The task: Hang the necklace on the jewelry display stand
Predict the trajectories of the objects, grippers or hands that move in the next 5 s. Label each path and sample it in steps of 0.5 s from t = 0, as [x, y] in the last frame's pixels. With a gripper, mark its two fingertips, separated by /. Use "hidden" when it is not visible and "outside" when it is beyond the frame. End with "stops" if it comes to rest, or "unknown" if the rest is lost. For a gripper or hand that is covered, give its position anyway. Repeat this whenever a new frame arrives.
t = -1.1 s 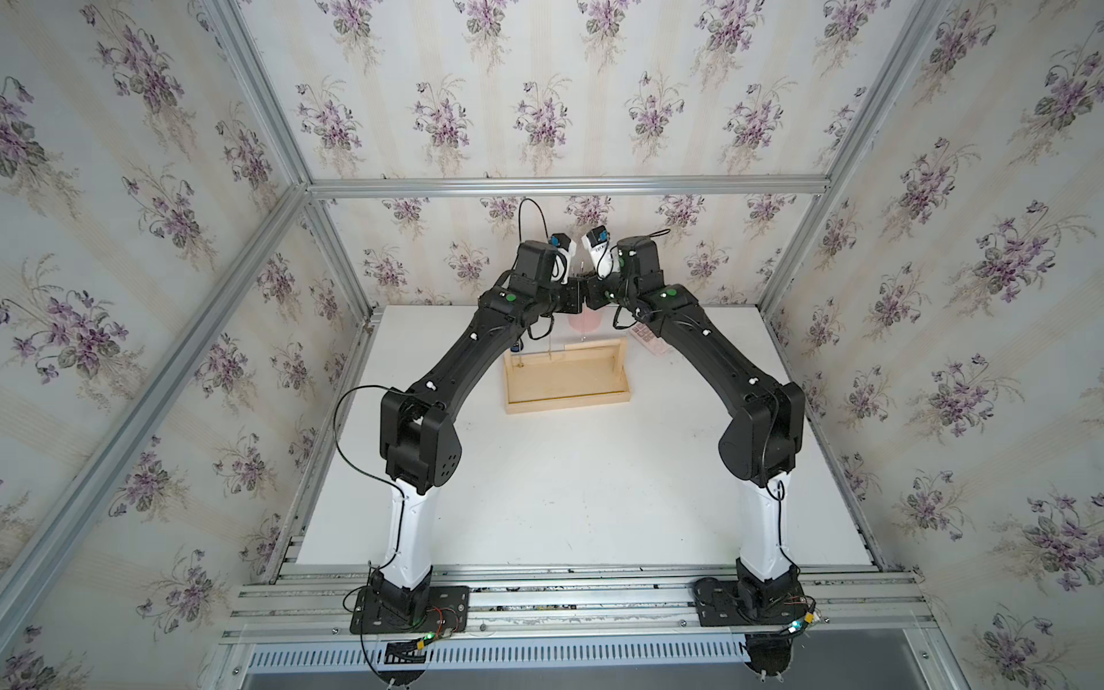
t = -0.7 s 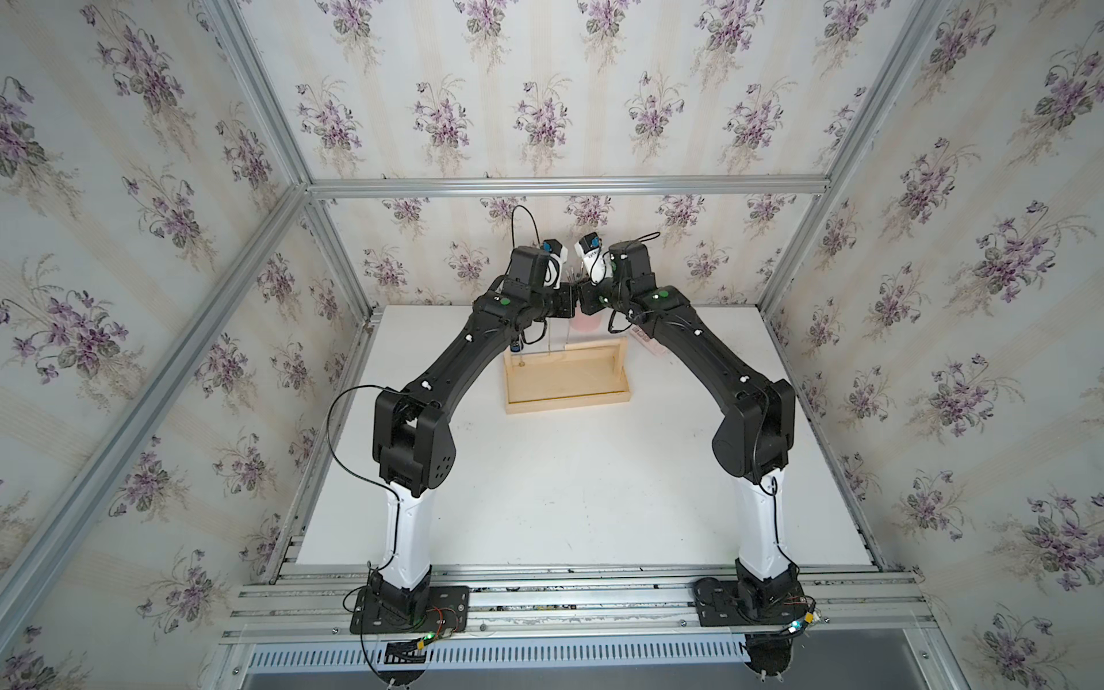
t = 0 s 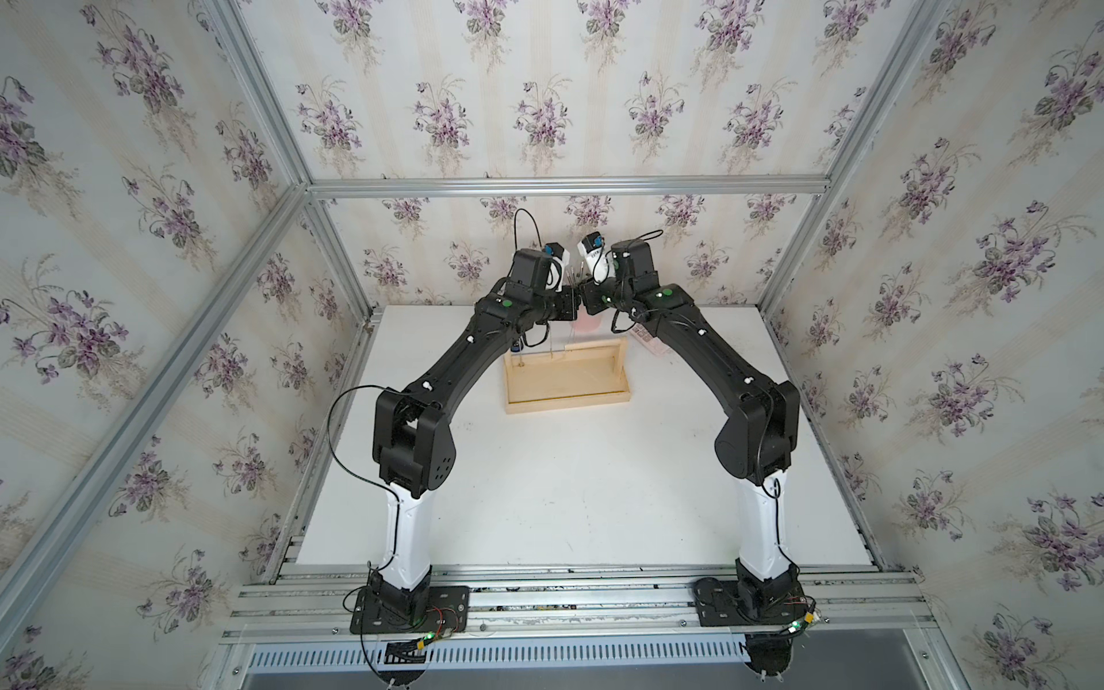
robot's left gripper: [580, 300]/[580, 300] [581, 302]/[583, 302] [575, 306]/[589, 305] [568, 302]/[584, 301] [552, 297]/[569, 296] [516, 330]/[553, 330] [465, 356]/[513, 359] [419, 393]/[462, 394] stops
robot's right gripper: [576, 287]/[584, 284] [586, 297]/[594, 294] [591, 296]/[599, 293] [581, 284]/[589, 281] [590, 289]/[595, 287] [611, 299]/[631, 295] [646, 335]/[693, 331] [695, 369]/[740, 375] [712, 389]/[755, 400] [700, 390]/[742, 394] [694, 392]/[736, 393]

